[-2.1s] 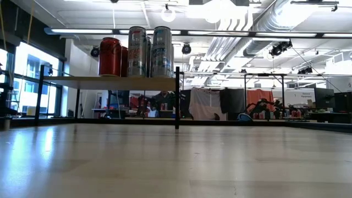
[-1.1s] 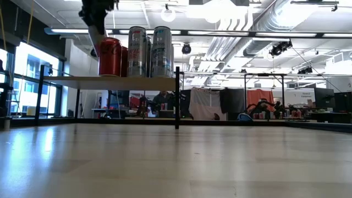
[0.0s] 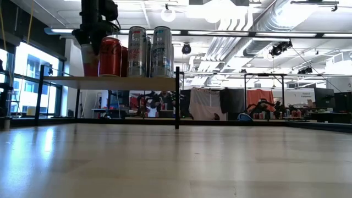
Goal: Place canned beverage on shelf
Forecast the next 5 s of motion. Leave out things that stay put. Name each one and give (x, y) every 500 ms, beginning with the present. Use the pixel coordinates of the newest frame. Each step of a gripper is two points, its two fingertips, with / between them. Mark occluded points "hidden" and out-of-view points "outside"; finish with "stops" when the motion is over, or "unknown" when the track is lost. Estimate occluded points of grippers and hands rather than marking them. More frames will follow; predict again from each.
black robot gripper: (83, 48)/(97, 55) (81, 50)/(96, 57) (80, 51)/(95, 58) (81, 53)/(95, 58) (85, 48)/(100, 46) (87, 46)/(100, 45) (89, 45)/(100, 43) (87, 47)/(94, 46) (85, 50)/(87, 49) (90, 49)/(91, 49) (96, 48)/(98, 48)

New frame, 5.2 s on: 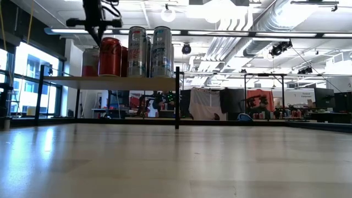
white and pink can: (91, 63) (91, 63) (91, 63) (94, 63) (98, 62) (101, 62) (97, 62) (93, 63) stops
black robot gripper: (99, 47)/(101, 47) (99, 49)/(101, 49) (96, 50)/(98, 50) (100, 48)/(101, 48) (103, 46)/(105, 46) (107, 45)/(108, 45) (103, 48)/(104, 48) (98, 49)/(100, 49) (95, 49)/(96, 49) stops

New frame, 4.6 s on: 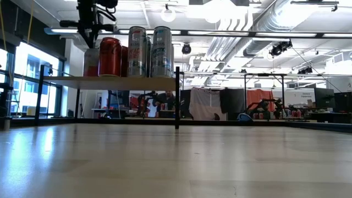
black robot gripper: (91, 49)/(92, 49) (95, 50)/(97, 50) (96, 51)/(98, 51) (104, 45)/(106, 45) (124, 37)/(125, 36) (123, 47)/(125, 47) (120, 47)/(122, 47) (119, 47)/(121, 47) (123, 48)/(124, 48) (125, 52)/(126, 52) (125, 52)/(127, 52)

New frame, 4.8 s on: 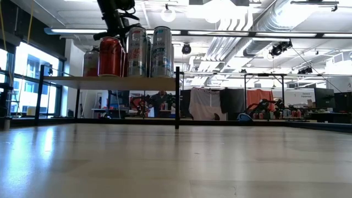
black robot gripper: (125, 53)/(127, 53) (125, 52)/(127, 52) (124, 53)/(126, 53) (121, 52)/(123, 52) (121, 51)/(122, 51) (122, 42)/(123, 42) (119, 29)/(121, 29) (109, 35)/(111, 35) (106, 39)/(108, 39) stops

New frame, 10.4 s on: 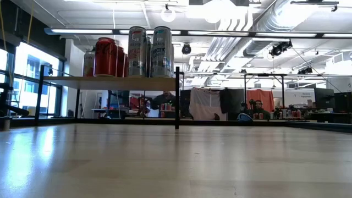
white and pink can: hidden (10, 32) (30, 34) (58, 37) (72, 40) (67, 43) (66, 51) (69, 56) (71, 56) (73, 56) (75, 57)
black robot gripper: outside outside (40, 24)/(37, 21) (53, 26)/(56, 26) (66, 32)/(73, 33) (64, 38)/(66, 41) (64, 46)/(65, 48) (68, 52)/(69, 54) (69, 51)/(72, 54) (70, 50)/(75, 54) (70, 49)/(78, 54)

